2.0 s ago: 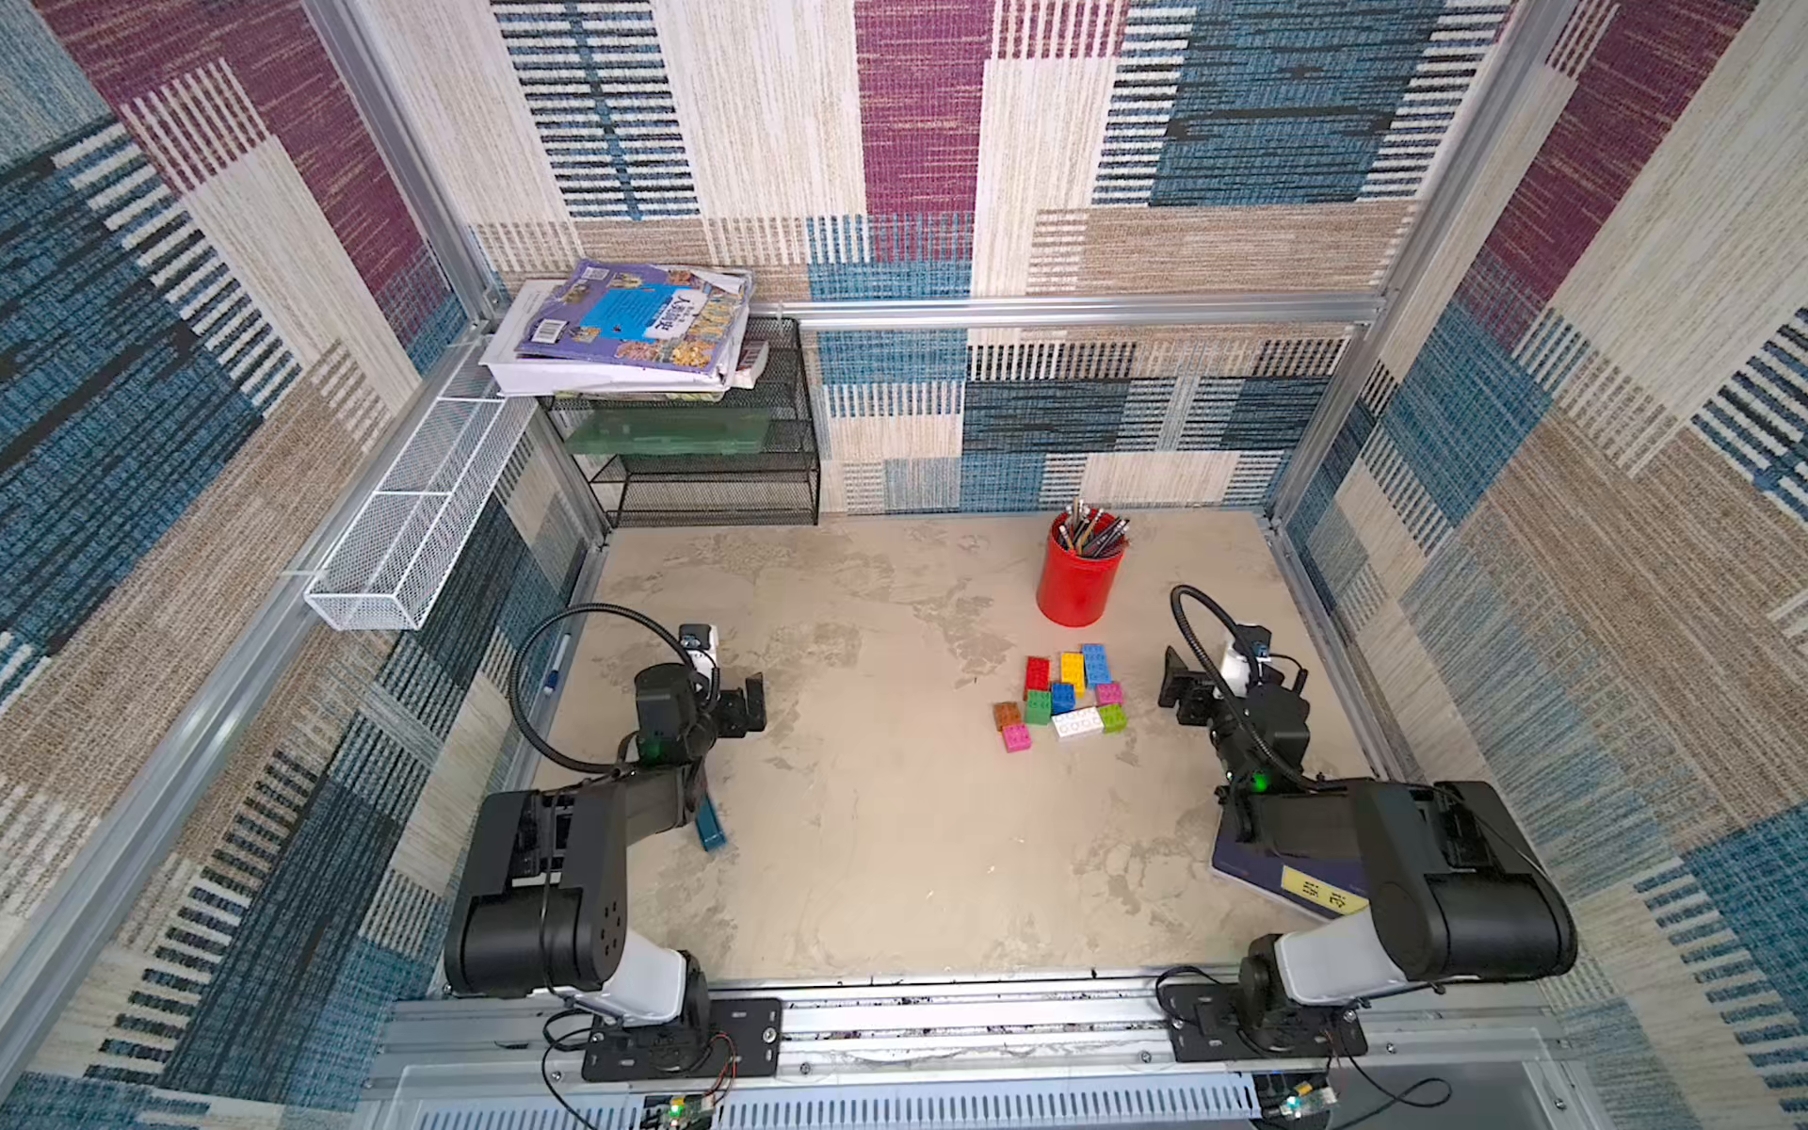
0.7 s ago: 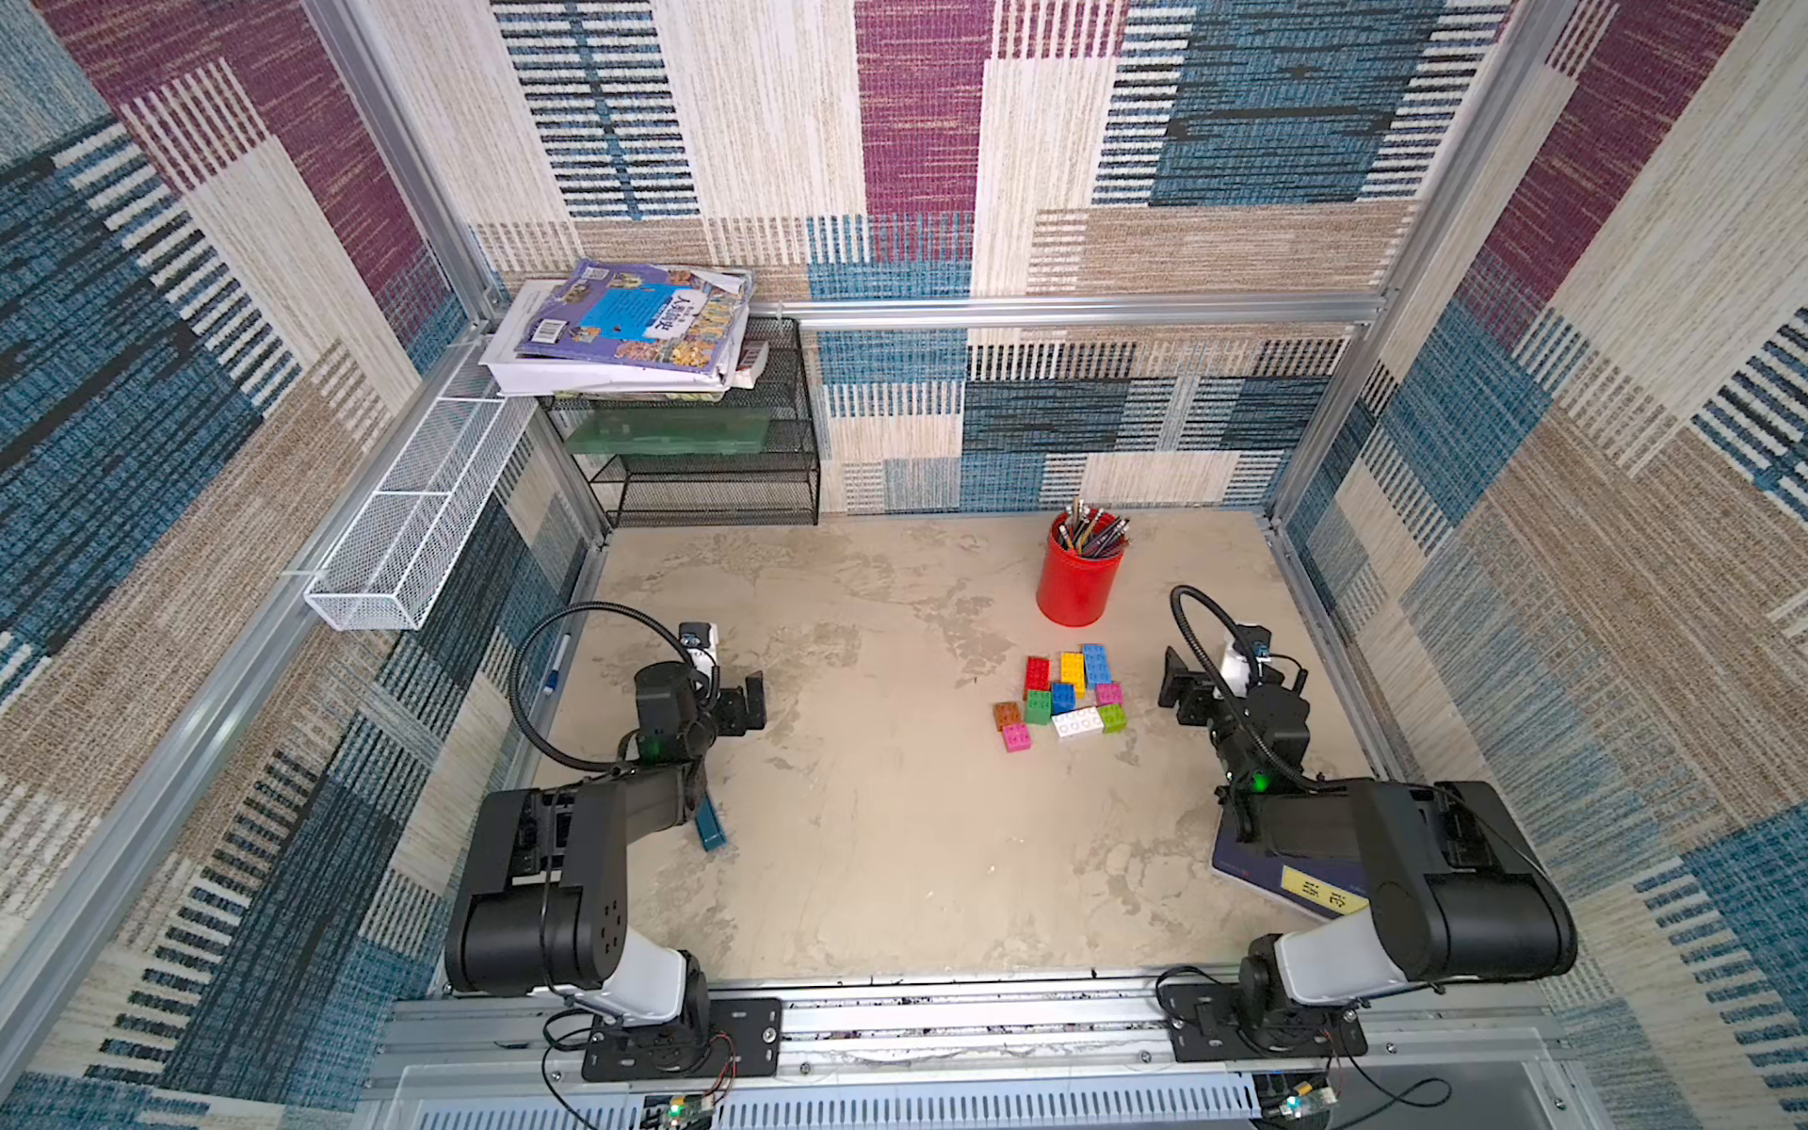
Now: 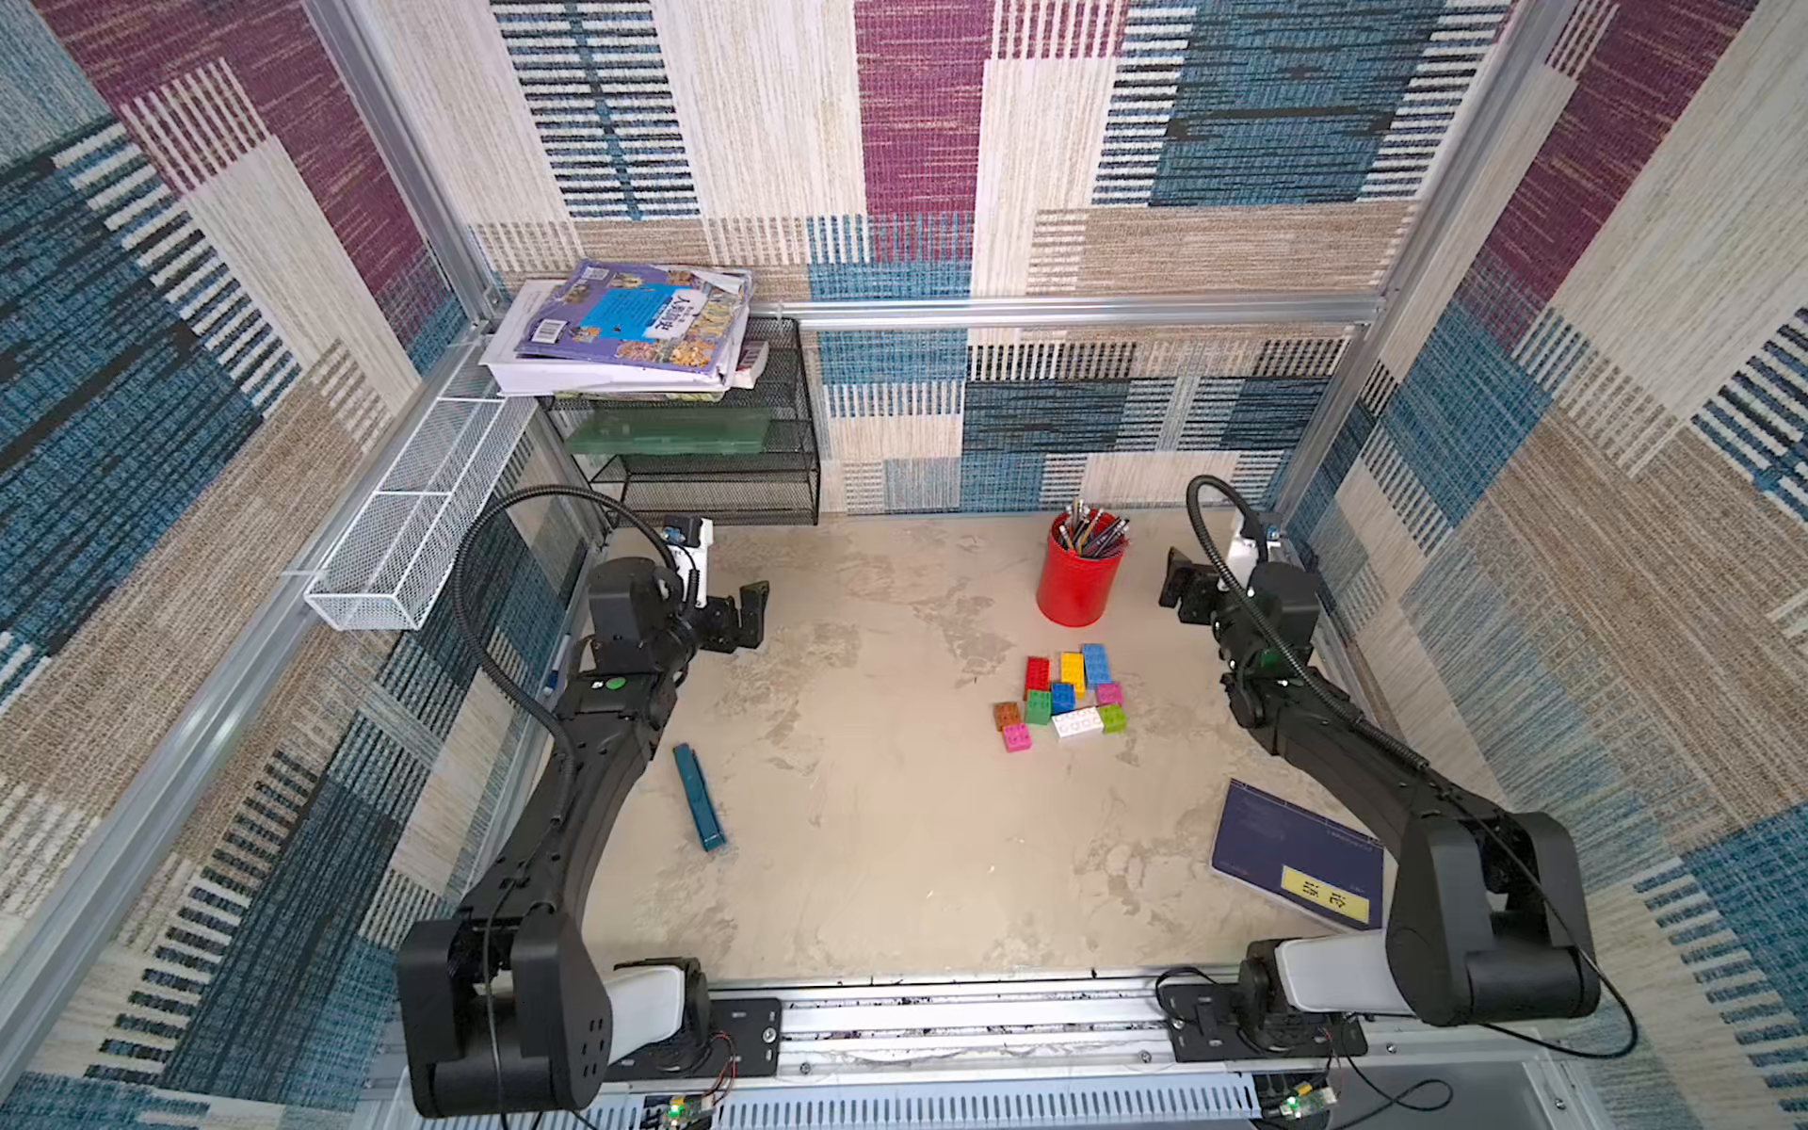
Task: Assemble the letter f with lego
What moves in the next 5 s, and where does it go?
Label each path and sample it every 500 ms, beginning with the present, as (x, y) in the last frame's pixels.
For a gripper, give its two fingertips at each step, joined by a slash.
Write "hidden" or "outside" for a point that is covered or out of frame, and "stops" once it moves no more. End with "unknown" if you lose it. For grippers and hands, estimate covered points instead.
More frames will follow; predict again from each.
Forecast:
robot's left gripper: (696, 578)/(769, 588) (738, 591)/(814, 613) (834, 717)/(899, 756) (894, 772)/(955, 818) (919, 779)/(978, 835) (897, 777)/(958, 833) (893, 777)/(955, 831) (893, 777)/(955, 830) (860, 765)/(929, 811) (800, 767)/(876, 802) (793, 777)/(869, 810)
robot's right gripper: (1173, 555)/(1244, 561) (1124, 527)/(1202, 526) (1063, 632)/(1116, 626) (1026, 692)/(1071, 687) (1021, 709)/(1061, 707) (1024, 706)/(1063, 705) (1017, 701)/(1051, 699) (1021, 700)/(1041, 698) (998, 660)/(1020, 655) (930, 678)/(949, 667) (895, 701)/(911, 686)

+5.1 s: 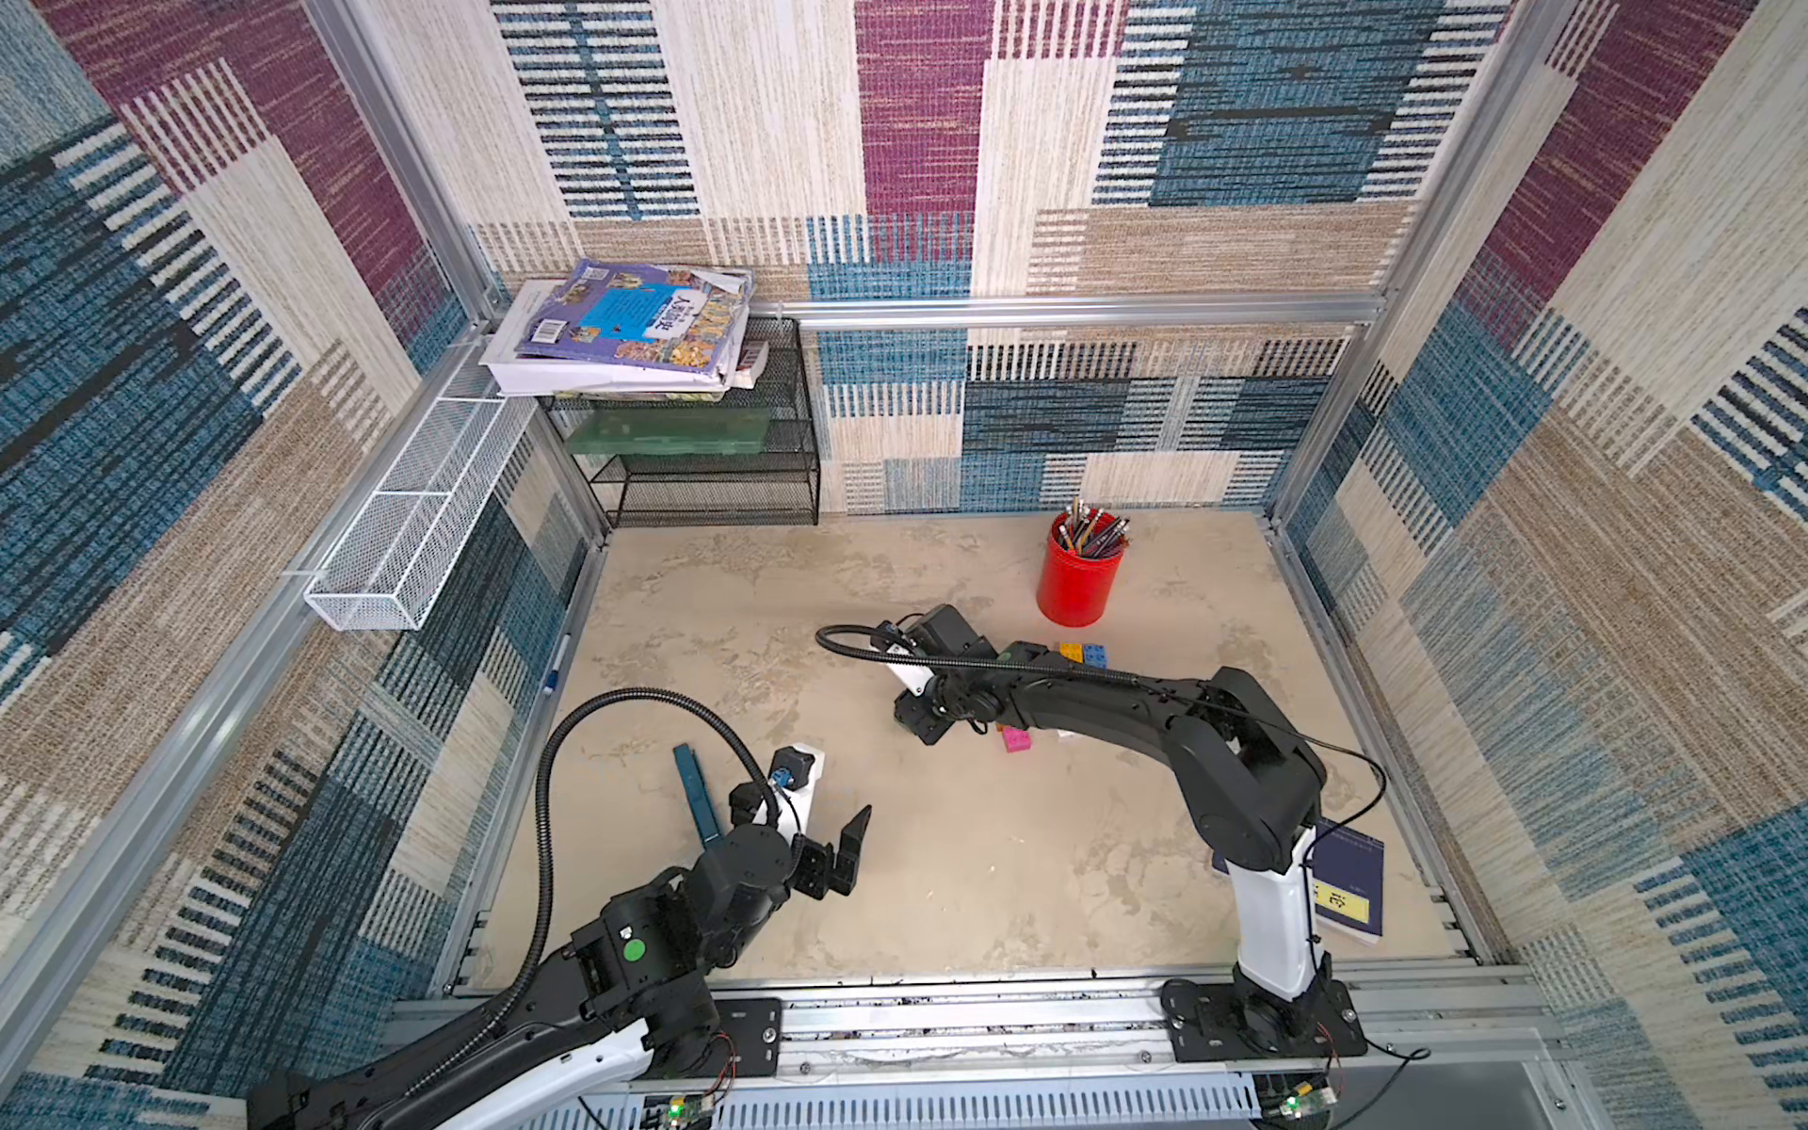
robot's left gripper: (794, 778)/(869, 811) (794, 781)/(869, 814) (796, 783)/(870, 817) (811, 764)/(886, 801) (839, 728)/(912, 779) stops
robot's right gripper: (898, 714)/(913, 699) (901, 732)/(915, 715) (895, 738)/(913, 715) (916, 688)/(943, 667) (973, 678)/(1006, 667) (1024, 686)/(1059, 680) (1084, 669)/(1118, 669) stops

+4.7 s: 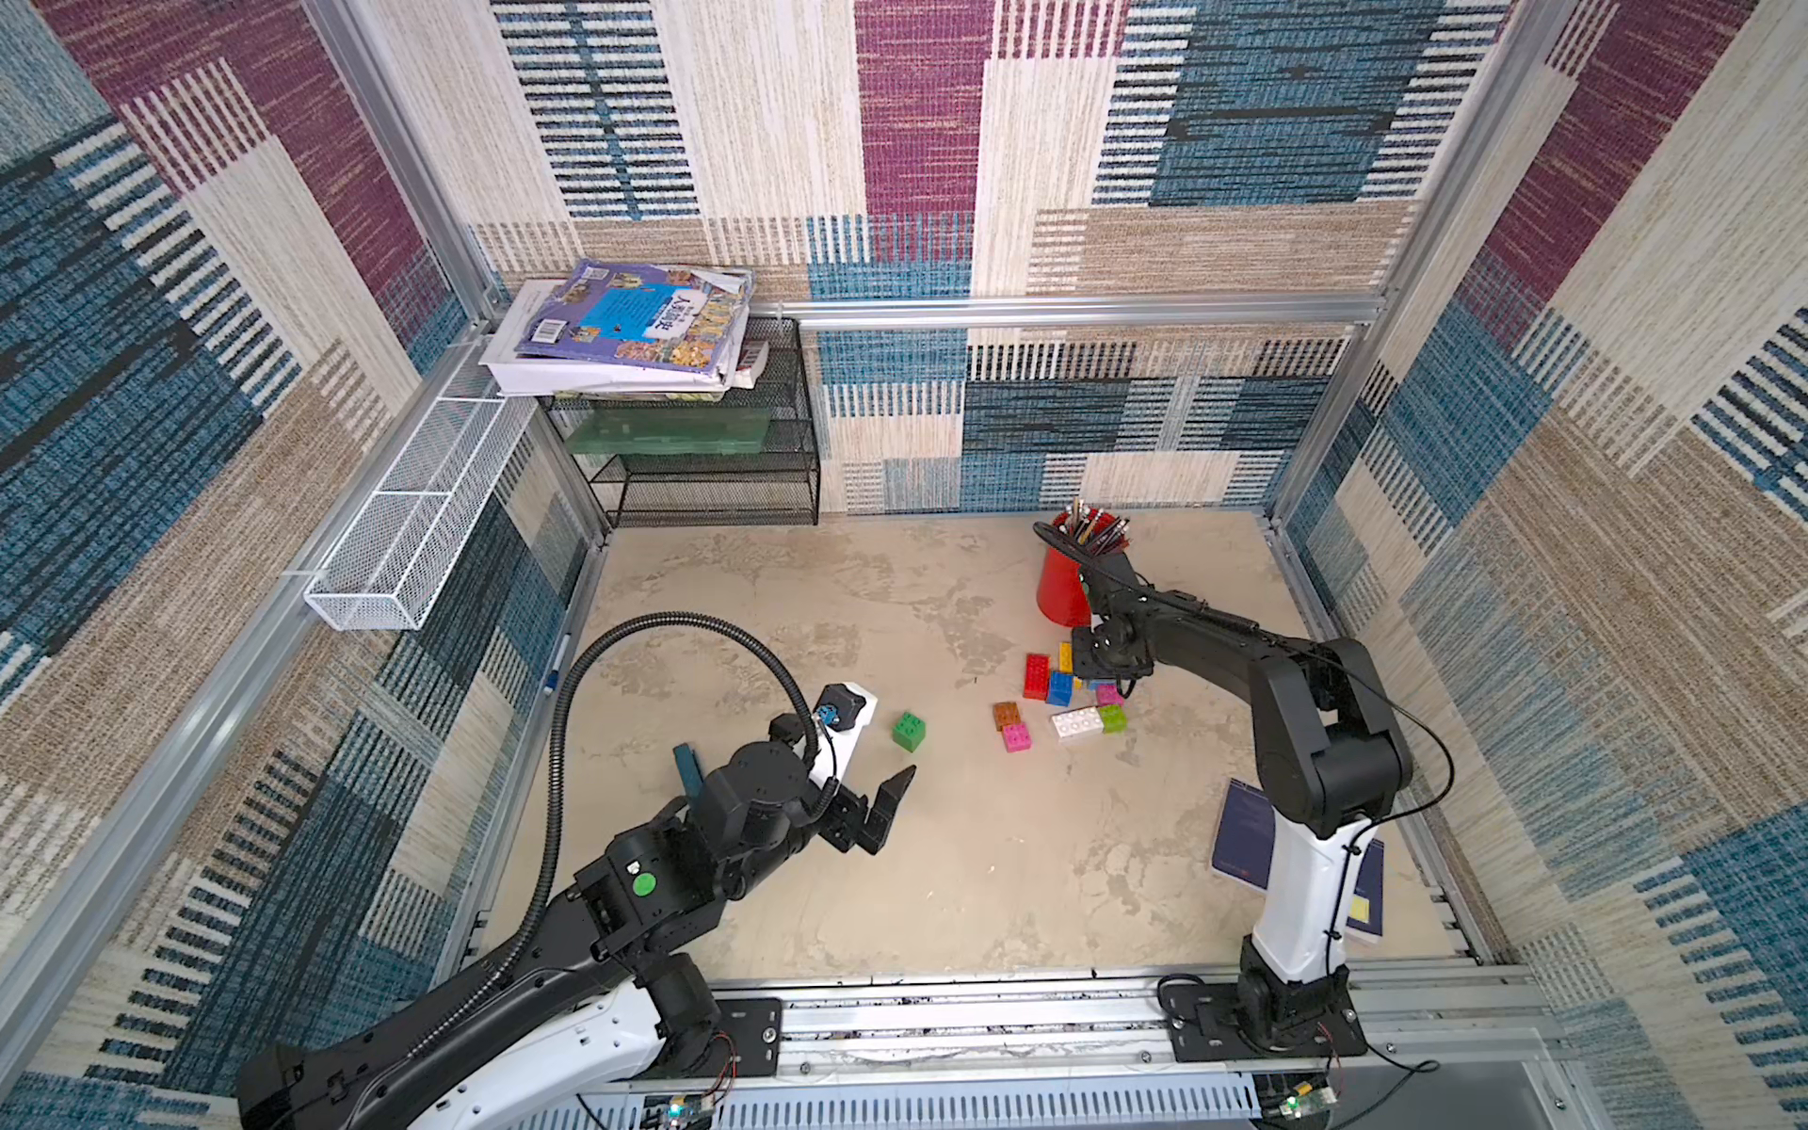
light blue long lego brick: hidden hidden hidden hidden (949, 698) (925, 703) (907, 710) stops
robot's left gripper: (839, 720)/(912, 770) (839, 720)/(912, 770) (834, 720)/(908, 769) (827, 720)/(901, 770) (798, 770)/(871, 809) (810, 797)/(876, 841) stops
robot's right gripper: (1085, 664)/(1111, 664) (1086, 661)/(1109, 661) (1087, 643)/(1110, 643) (1028, 639)/(1050, 634) (956, 697)/(974, 683) (921, 715)/(936, 697) (901, 717)/(915, 698) stops

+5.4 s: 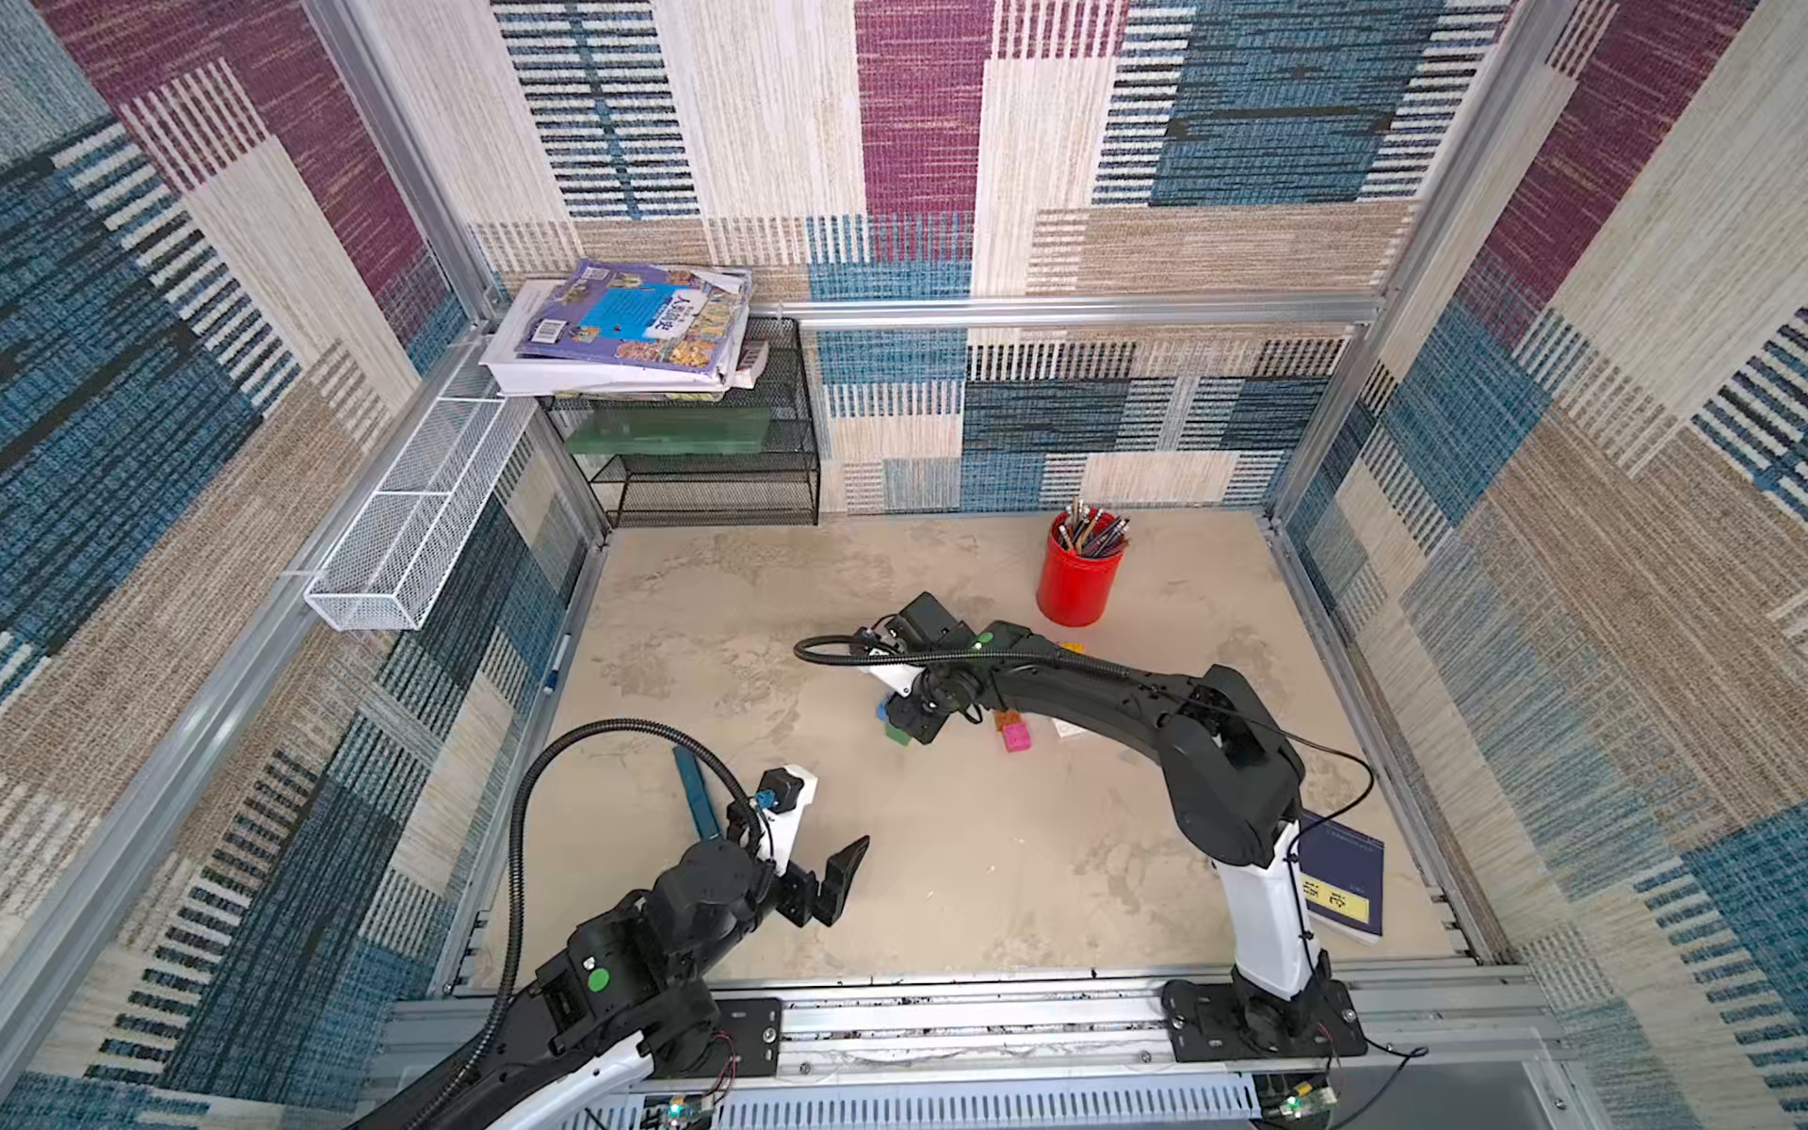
robot's right gripper: (899, 724)/(912, 705) (903, 725)/(920, 703) (914, 702)/(935, 679) (983, 715)/(1012, 699) (1000, 733)/(1031, 720) (1004, 739)/(1032, 728) (1004, 730)/(1026, 722) (968, 683)/(988, 670) (922, 691)/(937, 674) (904, 706)/(917, 687) (906, 714)/(919, 695)

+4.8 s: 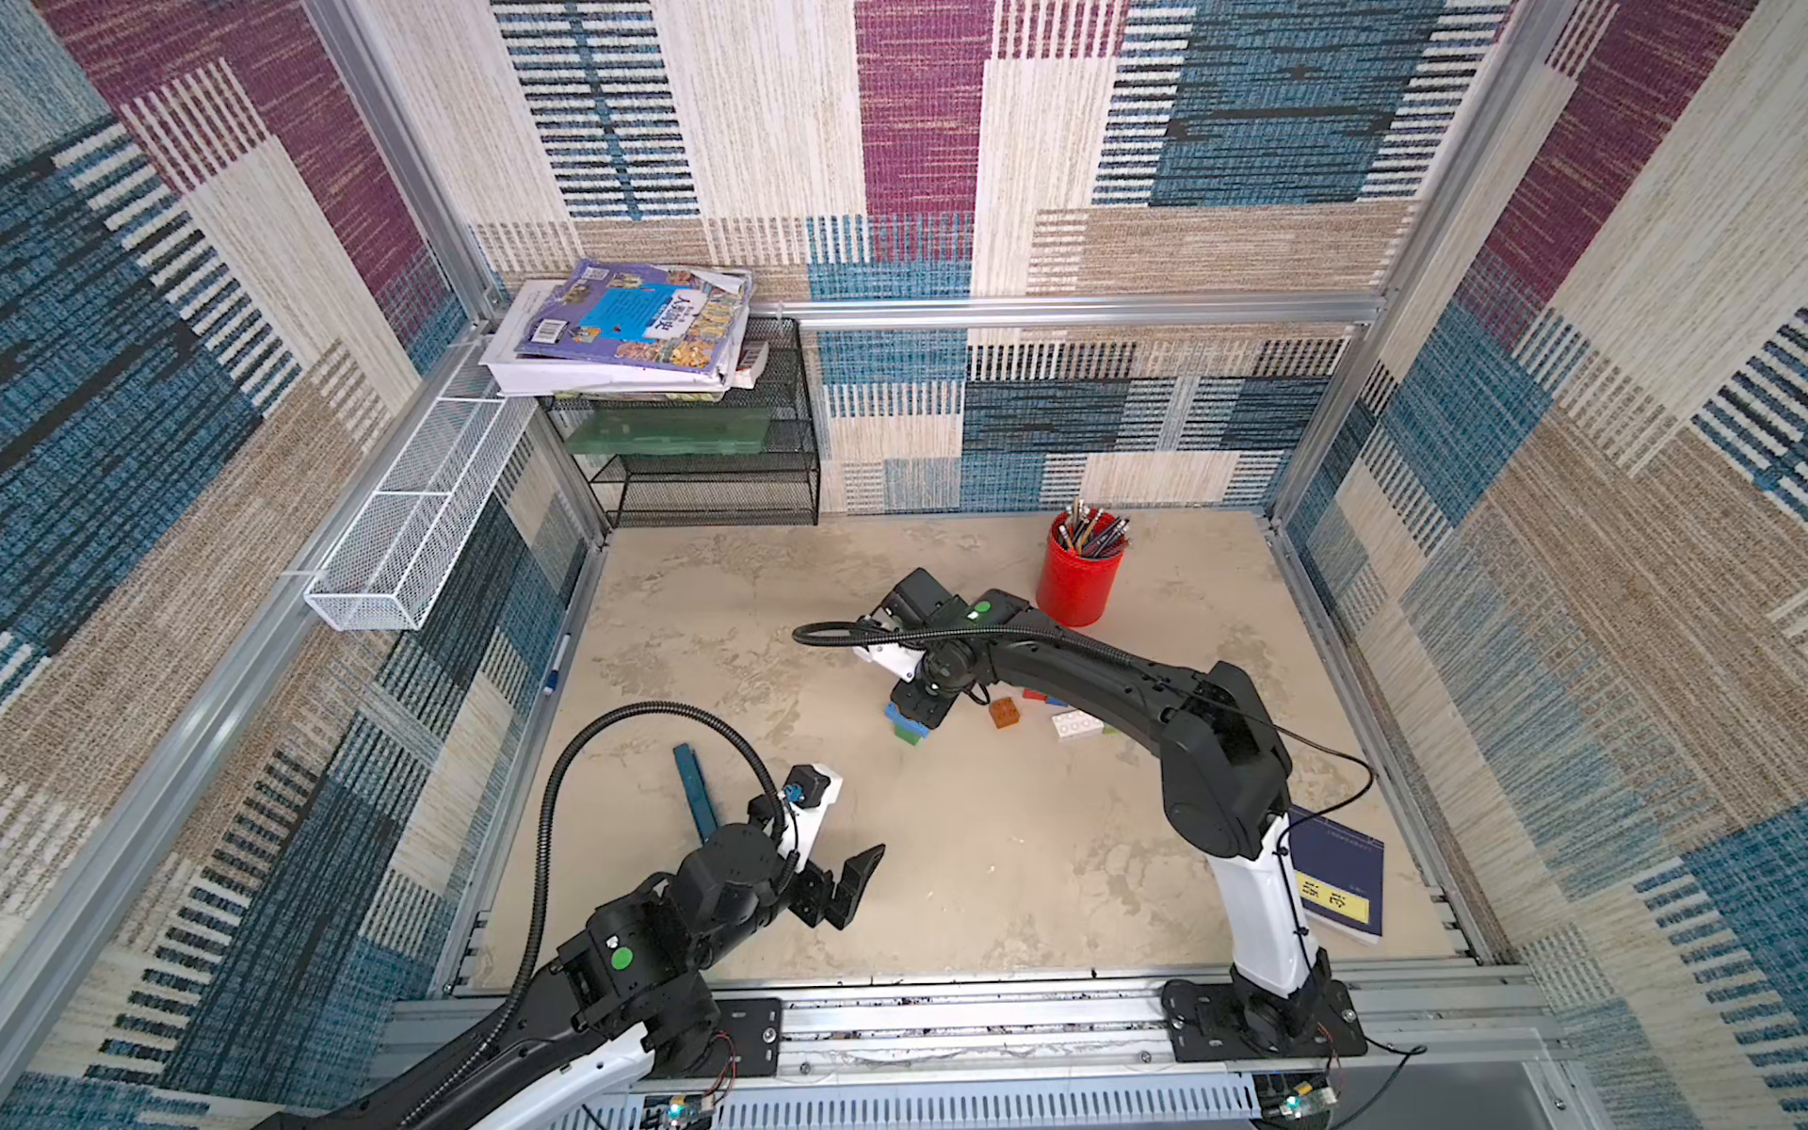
robot's right gripper: (906, 712)/(919, 693) (905, 717)/(917, 698) (906, 722)/(918, 703) (897, 719)/(910, 700) (895, 710)/(915, 682) (962, 696)/(990, 675) (989, 703)/(1017, 689) (990, 710)/(1016, 697) (991, 714)/(1014, 703) (989, 711)/(1009, 701) (948, 673)/(969, 662)

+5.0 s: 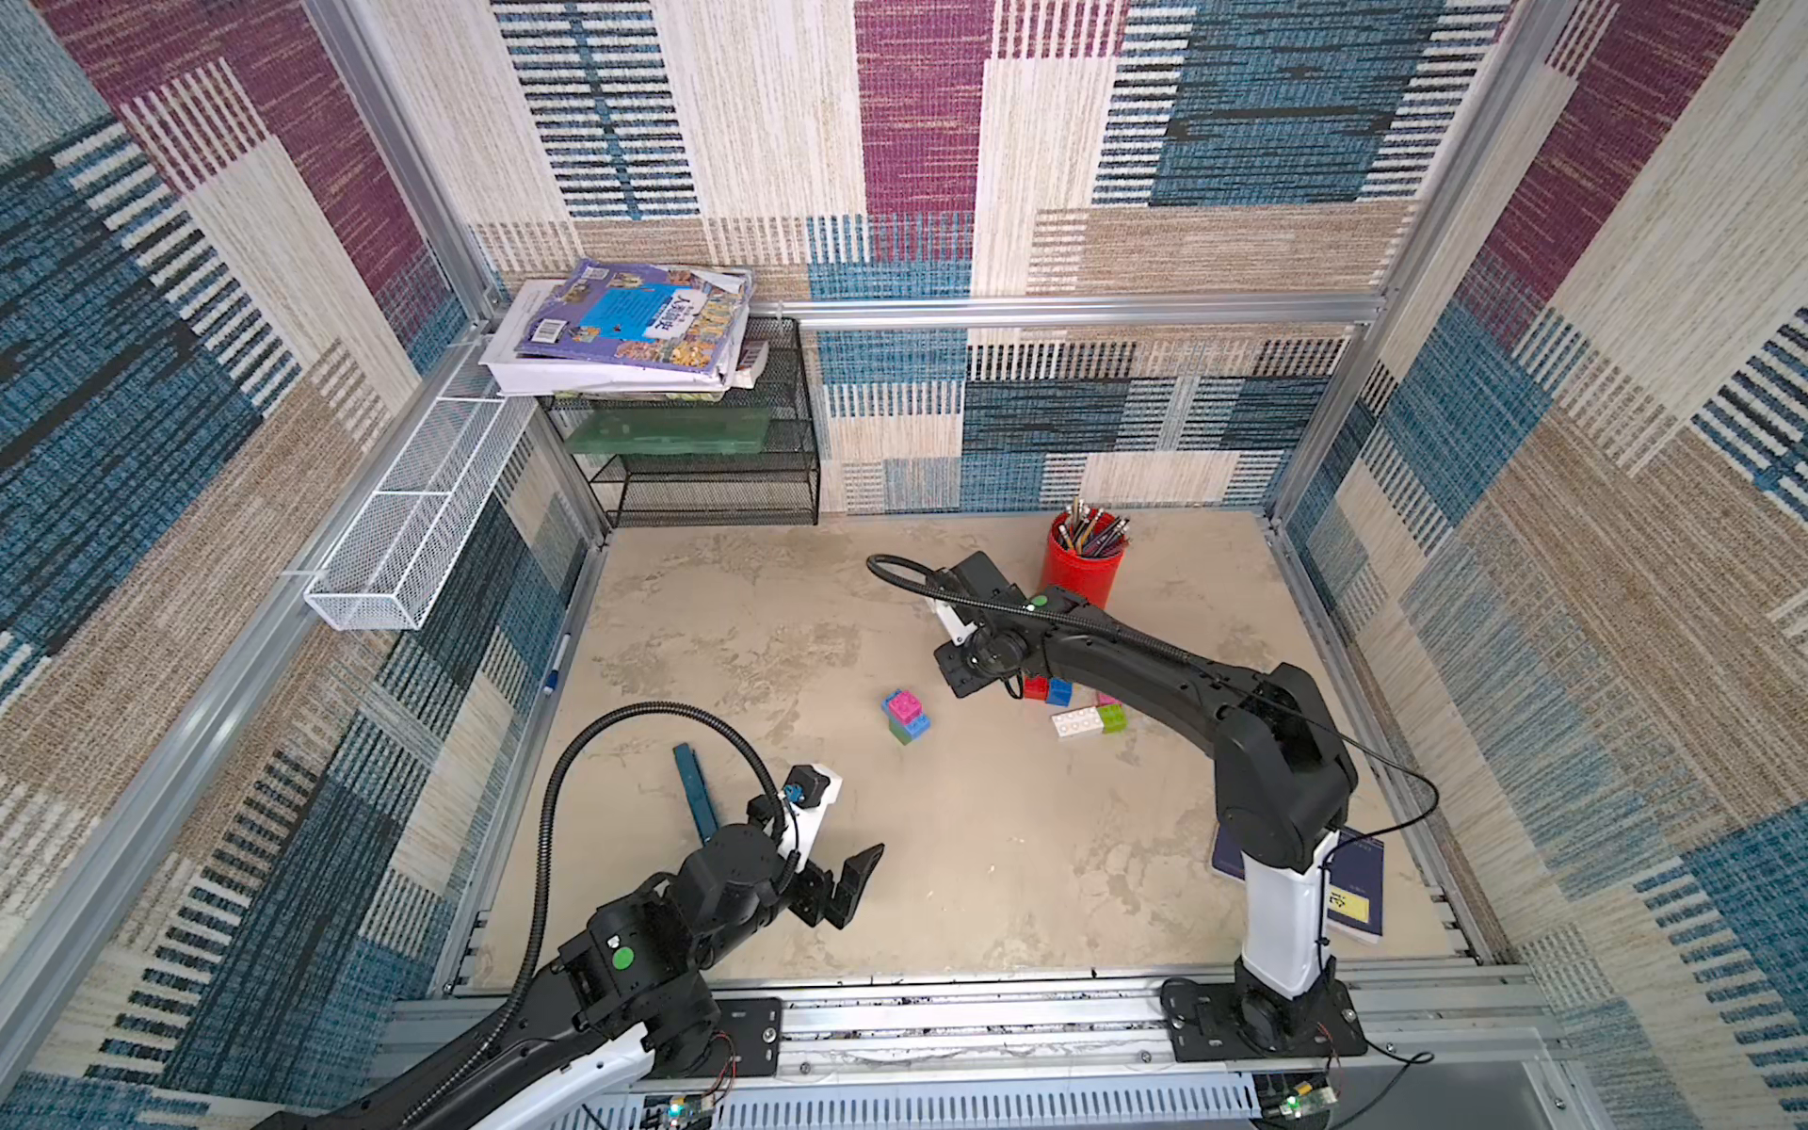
robot's right gripper: (948, 673)/(969, 662) (906, 676)/(928, 662) (896, 693)/(917, 678) (894, 700)/(913, 685) (893, 703)/(912, 688) (894, 712)/(911, 696) (892, 711)/(908, 694) (887, 713)/(900, 692) (908, 731)/(923, 703) (921, 712)/(939, 684) (990, 689)/(1018, 670)

